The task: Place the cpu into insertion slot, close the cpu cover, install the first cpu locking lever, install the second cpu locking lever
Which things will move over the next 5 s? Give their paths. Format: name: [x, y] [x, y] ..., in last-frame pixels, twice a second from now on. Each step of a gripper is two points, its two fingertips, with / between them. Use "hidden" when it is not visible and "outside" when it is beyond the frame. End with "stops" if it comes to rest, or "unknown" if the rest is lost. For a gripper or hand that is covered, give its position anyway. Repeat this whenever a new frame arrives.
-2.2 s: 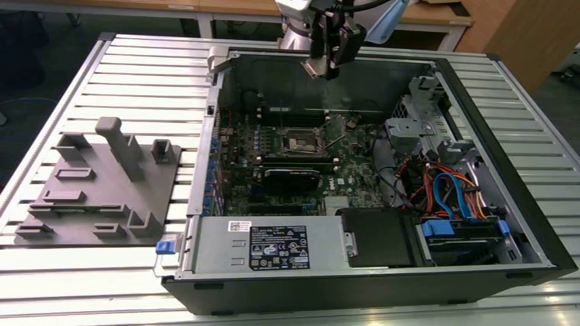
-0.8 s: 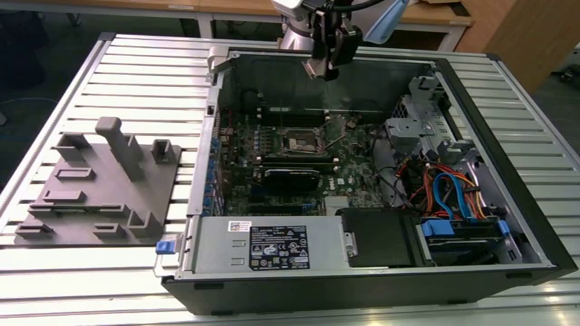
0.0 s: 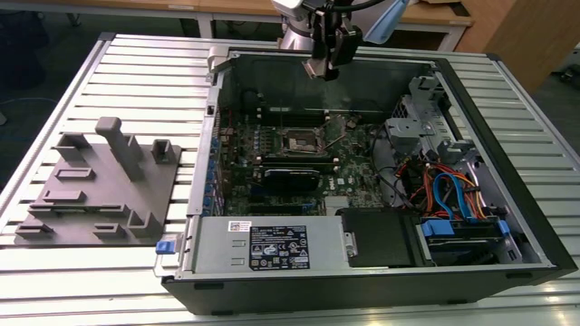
silver CPU chip: [320, 66] [320, 67] [320, 69] [320, 70] [320, 71] [320, 72] [320, 72] [320, 73] [320, 76] [318, 81] [317, 85]
gripper: [327, 87]/[317, 70] [326, 88]/[317, 71] [325, 90]/[318, 72] [324, 92]/[319, 74] [324, 93]/[319, 75] [324, 93]/[319, 75] [324, 93]/[319, 75] [324, 94]/[319, 76] [322, 97]/[319, 79] [320, 101]/[318, 83] [318, 105]/[316, 87]

